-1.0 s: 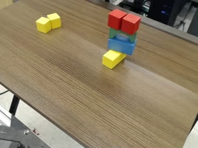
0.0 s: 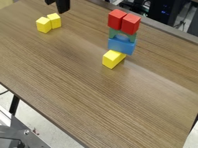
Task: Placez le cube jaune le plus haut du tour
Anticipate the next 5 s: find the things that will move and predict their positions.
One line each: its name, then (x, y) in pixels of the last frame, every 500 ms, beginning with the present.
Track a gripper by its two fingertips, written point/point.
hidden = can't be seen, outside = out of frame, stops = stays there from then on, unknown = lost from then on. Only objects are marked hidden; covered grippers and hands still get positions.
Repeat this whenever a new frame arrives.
black robot gripper: (50, 3)/(63, 12) (47, 4)/(58, 16) (37, 9)/(50, 21) (31, 14)/(45, 24) (33, 12)/(48, 21) (34, 17)/(48, 24) (37, 21)/(47, 26) outside outside outside outside

